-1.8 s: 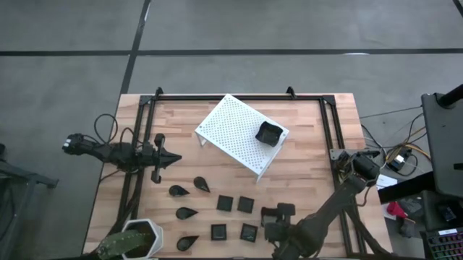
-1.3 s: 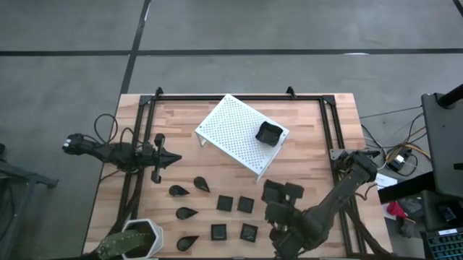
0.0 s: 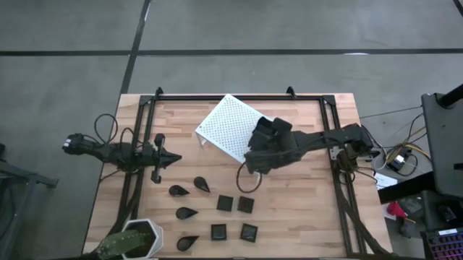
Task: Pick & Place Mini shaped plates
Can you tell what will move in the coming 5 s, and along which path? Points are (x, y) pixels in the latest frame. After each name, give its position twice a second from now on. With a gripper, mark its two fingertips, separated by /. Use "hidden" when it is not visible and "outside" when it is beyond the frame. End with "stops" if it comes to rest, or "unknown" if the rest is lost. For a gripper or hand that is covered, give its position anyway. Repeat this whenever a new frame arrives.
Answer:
robot's right gripper: (263, 140)/(263, 140) (273, 137)/(273, 137) (269, 138)/(269, 138) (268, 141)/(268, 141) (267, 142)/(267, 142) (265, 143)/(267, 139) (263, 154)/(265, 149) (254, 199)/(253, 195) (255, 216)/(254, 212) (254, 212)/(252, 210) (252, 213)/(251, 211)

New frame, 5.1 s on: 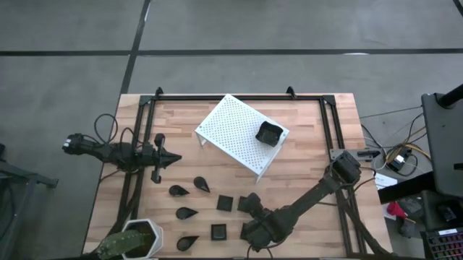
small black square plate: (245, 204) (245, 204) (245, 204) (244, 204) (244, 204) (240, 202) (234, 192) (229, 169) (231, 141) (236, 130) (241, 126)
robot's right gripper: (253, 213)/(251, 211) (253, 210)/(252, 208) (252, 209)/(250, 207) (250, 209)/(249, 207) (248, 209)/(248, 208) (243, 210)/(243, 210) (239, 200)/(239, 200) (232, 175)/(232, 175) (233, 146)/(233, 146) (236, 131)/(236, 131) (239, 131)/(239, 131)

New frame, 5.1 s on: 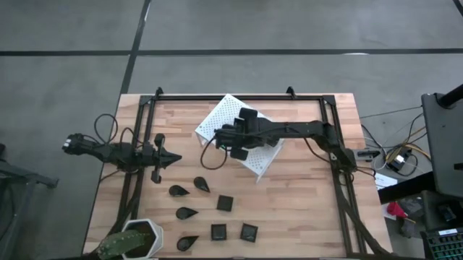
robot's right gripper: (240, 131)/(240, 131) (243, 132)/(243, 132) (243, 135)/(243, 133) (243, 143)/(244, 139) (247, 180)/(247, 177) (252, 220)/(251, 217) (254, 231)/(252, 227) (258, 237)/(255, 234) (258, 240)/(256, 237) (257, 238)/(255, 236) (256, 236)/(254, 234)

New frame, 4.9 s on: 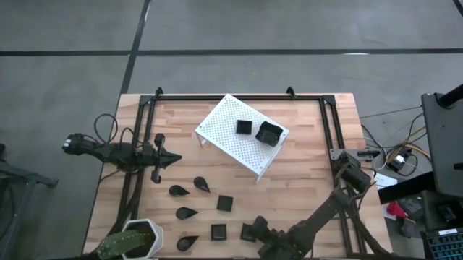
small black square plate: (249, 233) (248, 231) (244, 222) (240, 211) (235, 200) (237, 170) (240, 135) (240, 124) stops
robot's right gripper: (256, 237)/(254, 235) (254, 235)/(254, 234) (252, 235)/(252, 235) (249, 233)/(249, 233) (239, 212)/(239, 212) (235, 167)/(235, 167) (239, 139)/(239, 139) (239, 131)/(239, 131) stops

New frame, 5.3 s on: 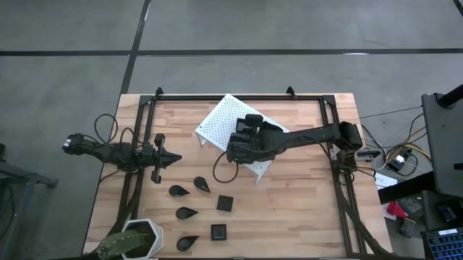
robot's right gripper: (242, 131)/(242, 131) (242, 132)/(242, 131) (238, 142)/(239, 137) (236, 161)/(236, 156) (230, 195)/(228, 191) (231, 204)/(229, 201) (236, 211)/(234, 208) (237, 211)/(234, 208) (230, 205)/(229, 204) stops

